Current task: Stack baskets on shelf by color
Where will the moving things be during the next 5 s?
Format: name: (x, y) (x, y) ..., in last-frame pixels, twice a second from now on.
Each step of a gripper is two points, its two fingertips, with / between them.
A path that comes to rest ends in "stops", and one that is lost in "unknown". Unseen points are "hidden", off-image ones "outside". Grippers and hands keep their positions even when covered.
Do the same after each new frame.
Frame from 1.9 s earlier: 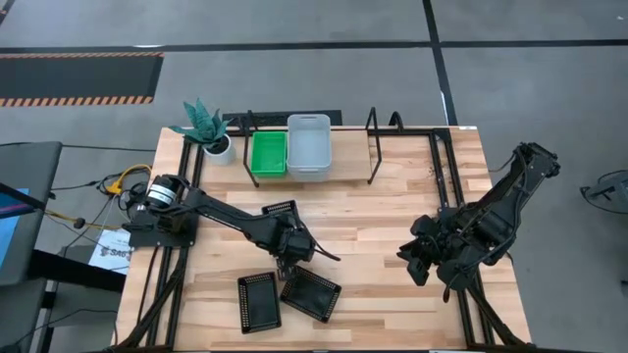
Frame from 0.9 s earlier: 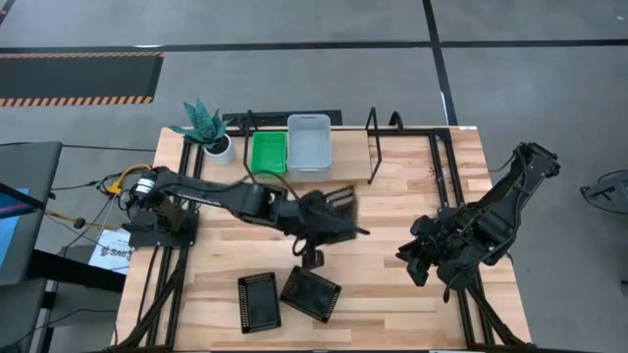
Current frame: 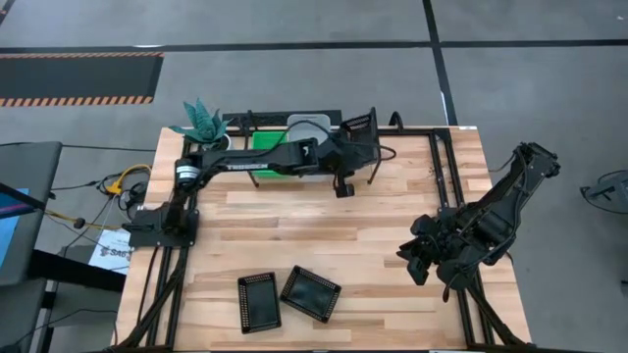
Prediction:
black plastic basket: (360, 140) (352, 150) (350, 153) stops
black plastic basket: (259, 302) (259, 302) (259, 302) (259, 302) (259, 302) (259, 302) (259, 302) (259, 302) (262, 299) (278, 262) (320, 175)
robot's left gripper: (360, 164)/(360, 164) (352, 173)/(352, 173) (351, 169)/(351, 174) (354, 160)/(355, 172) (314, 233)/(313, 246) (272, 288)/(274, 303) (266, 318)/(268, 333) (266, 325)/(268, 339) (265, 327)/(265, 330) (268, 302)/(268, 302) (317, 201)/(317, 201)

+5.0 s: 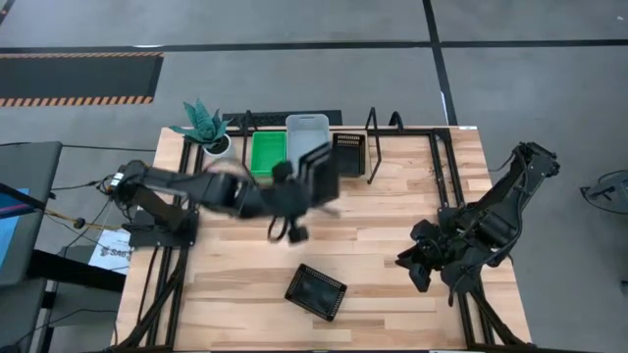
black plastic basket: (320, 175) (339, 139) (349, 131) (352, 134) (350, 137) (348, 138) (347, 140) (349, 141) (352, 145) (349, 152) (347, 153)
robot's left gripper: (317, 201)/(317, 201) (341, 153)/(341, 153) (346, 151)/(346, 151) (349, 153)/(349, 153) (350, 155)/(350, 155) (349, 157)/(349, 158) (347, 158)/(347, 158) (348, 158)/(348, 158) (354, 160)/(354, 160) (350, 168)/(350, 168) (346, 166)/(346, 166)

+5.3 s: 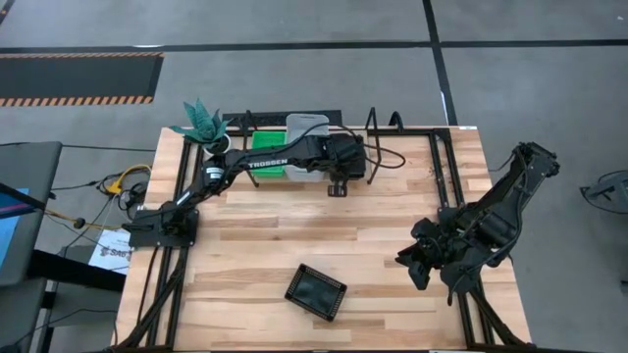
black plastic basket: (316, 292) (316, 292) (316, 292) (316, 292) (316, 292) (316, 292) (316, 292) (316, 281) (318, 253) stops
robot's left gripper: (348, 166)/(347, 171) (349, 152)/(349, 161) (322, 234)/(320, 245) (289, 274)/(288, 284) (294, 311)/(292, 321) (342, 269)/(343, 278) (333, 278)/(329, 287) (331, 264)/(328, 273) (313, 224)/(313, 233) (301, 256)/(296, 265) (305, 259)/(295, 271)
robot's right gripper: (396, 261)/(399, 255) (396, 261)/(399, 256) (396, 261)/(399, 255) (391, 266)/(395, 260) (389, 280)/(393, 274) stops

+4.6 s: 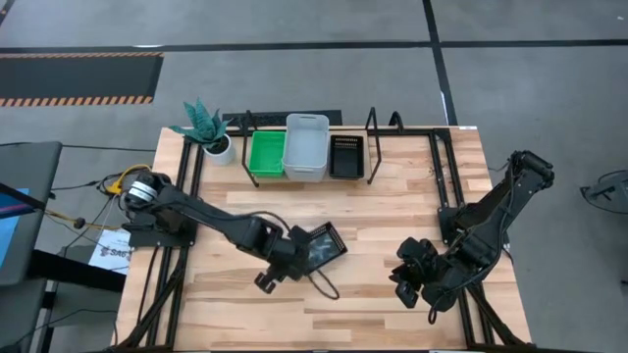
black plastic basket: (318, 248) (318, 248) (316, 242) (334, 200) (354, 158) (350, 149) (346, 147) (345, 145) (346, 145) (347, 151) (347, 156)
robot's left gripper: (300, 263)/(293, 272) (302, 258)/(292, 270) (298, 259)/(298, 260) (333, 242)/(333, 242) (353, 179)/(353, 179) (348, 173)/(348, 173) (344, 173)/(344, 173) (347, 172)/(347, 172) (346, 169)/(346, 169) (347, 169)/(347, 171) (347, 169)/(348, 174)
robot's right gripper: (390, 279)/(393, 273) (390, 279)/(394, 273) (390, 279)/(394, 273) (393, 276)/(396, 269) (397, 268)/(400, 261) stops

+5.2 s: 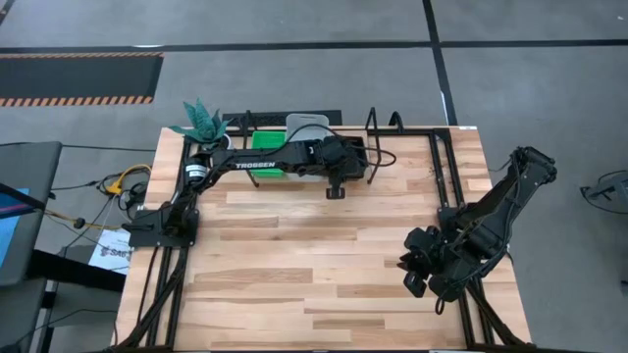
robot's left gripper: (348, 167)/(348, 172) (347, 165)/(347, 165) (348, 170)/(348, 171) (350, 163)/(350, 175) (366, 142)/(369, 158) (307, 138)/(313, 157) (266, 178)/(269, 194) (244, 198)/(246, 206) (221, 175)/(221, 186) (237, 205)/(234, 217) (241, 211)/(239, 224)
robot's right gripper: (398, 267)/(401, 260) (398, 267)/(401, 260) (398, 267)/(401, 260) (398, 267)/(401, 260) (397, 250)/(399, 242) (422, 209)/(422, 200) (428, 199)/(424, 194) (406, 213)/(404, 208) (418, 190)/(416, 184) (398, 205)/(397, 198) (392, 206)/(392, 199)

